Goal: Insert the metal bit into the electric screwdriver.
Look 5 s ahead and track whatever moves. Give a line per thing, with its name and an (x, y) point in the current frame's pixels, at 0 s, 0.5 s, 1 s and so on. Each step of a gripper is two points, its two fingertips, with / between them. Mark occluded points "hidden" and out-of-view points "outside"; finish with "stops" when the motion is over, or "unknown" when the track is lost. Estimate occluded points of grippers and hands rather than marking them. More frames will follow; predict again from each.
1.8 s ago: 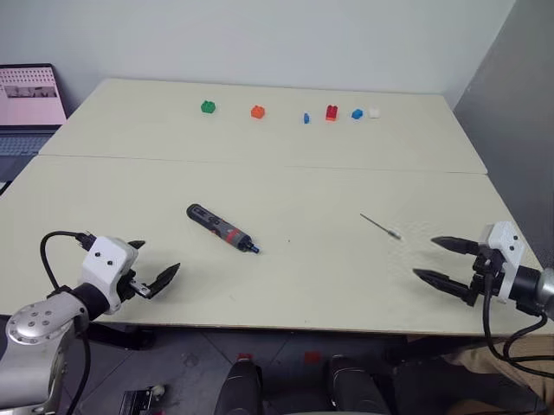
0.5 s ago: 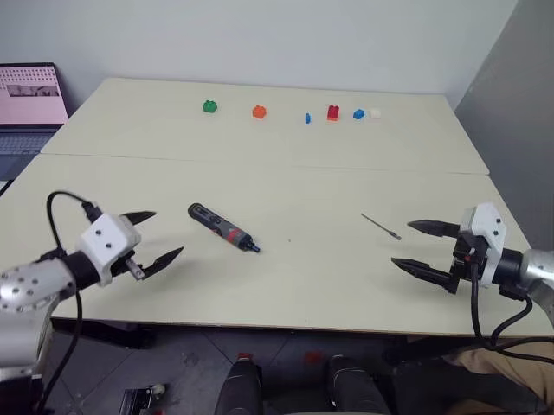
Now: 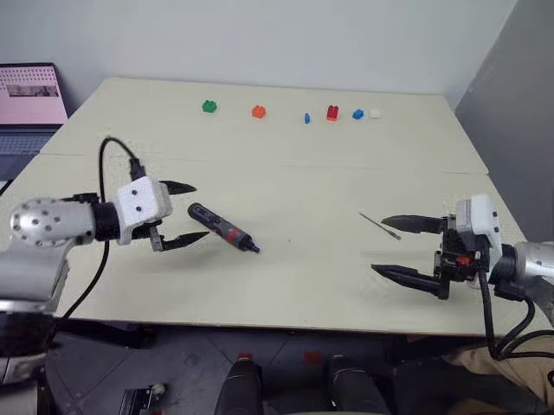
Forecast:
dark grey electric screwdriver: (223, 228) (223, 228) (223, 228) (223, 228) (224, 229) (231, 230) (279, 197) (299, 184) (289, 193) stops
left gripper: (197, 189)/(209, 232) (229, 206)/(220, 247) (245, 220)/(229, 256) (249, 227)/(236, 255) (249, 234)/(240, 253) (255, 237)/(249, 251) (298, 182)/(301, 196) (309, 155)/(319, 165) (291, 165)/(304, 174) (291, 169)/(305, 177) (294, 169)/(309, 178)
right gripper: (381, 221)/(370, 265) (369, 226)/(357, 273) (359, 233)/(348, 281) (355, 234)/(345, 283) (354, 235)/(344, 285) (354, 237)/(345, 286) (359, 222)/(348, 270) (362, 204)/(347, 248) (364, 197)/(348, 240) (376, 198)/(360, 228) (387, 209)/(370, 231)

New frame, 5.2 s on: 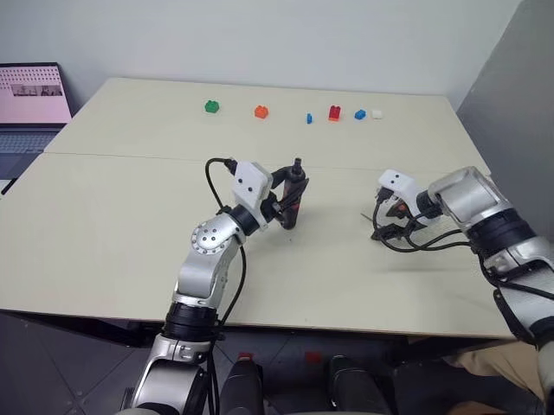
dark grey electric screwdriver: (293, 195) (293, 195) (299, 191) (306, 186) (305, 197) stops
long metal bit: (381, 227) (381, 227) (367, 203) (353, 165) (345, 105) (331, 109) (313, 124) (314, 127) (314, 129) stops
left gripper: (294, 169)/(309, 178) (295, 169)/(310, 179) (299, 164)/(315, 173) (306, 157)/(323, 166) (306, 170)/(322, 179) stops
right gripper: (390, 215)/(371, 238) (383, 227)/(380, 232) (369, 202)/(366, 206) (354, 167)/(351, 170) (345, 110)/(341, 114) (331, 112)/(326, 118) (313, 127)/(309, 131) (314, 130)/(310, 134) (314, 131)/(310, 136) (313, 135)/(308, 140) (311, 139)/(307, 144)

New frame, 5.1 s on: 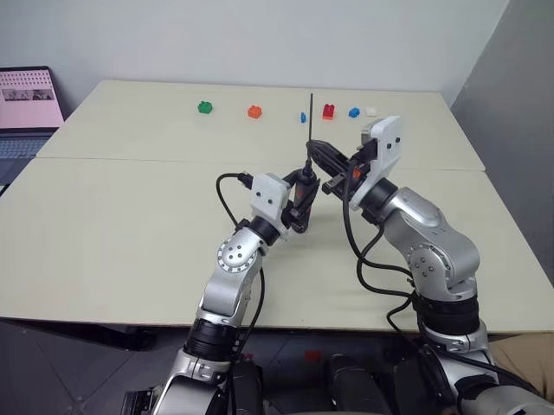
dark grey electric screwdriver: (304, 197) (304, 197) (306, 197) (304, 195) (301, 194) (300, 194) (300, 194) (300, 194) (300, 194) (300, 194) (296, 188)
long metal bit: (310, 129) (320, 133) (316, 129) (318, 117) (317, 112) (313, 120) (311, 125) (311, 127) stops
right gripper: (311, 140)/(306, 144) (316, 144)/(312, 148) (316, 139)/(312, 144) (318, 129)/(313, 133) (316, 126)/(311, 131) (312, 132)/(307, 137) (311, 137)/(305, 141) (310, 138)/(305, 143) (311, 137)/(307, 141) (311, 139)/(307, 143) (323, 139)/(314, 144)

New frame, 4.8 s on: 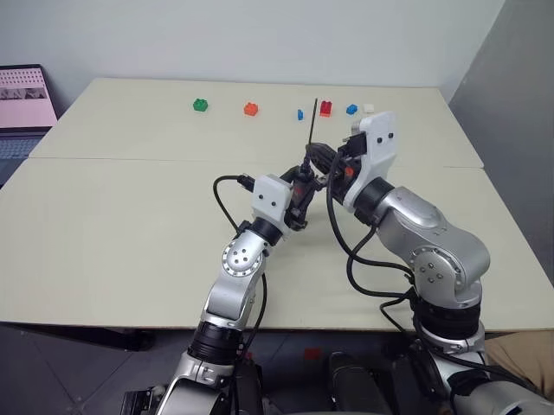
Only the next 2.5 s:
dark grey electric screwdriver: (300, 194) (289, 181) (277, 168) (266, 191) (276, 207) (277, 207)
long metal bit: (311, 134) (308, 123) (306, 112) (321, 185) (330, 212) (330, 212)
left gripper: (300, 167)/(317, 176) (292, 156)/(309, 166) (284, 144)/(300, 156) (285, 184)/(288, 199) (296, 201)/(297, 220) (297, 194)/(299, 233)
right gripper: (311, 143)/(306, 147) (342, 133)/(327, 140) (373, 123)/(348, 134) (378, 184)/(371, 220) (390, 187)/(386, 219) (396, 175)/(389, 205)

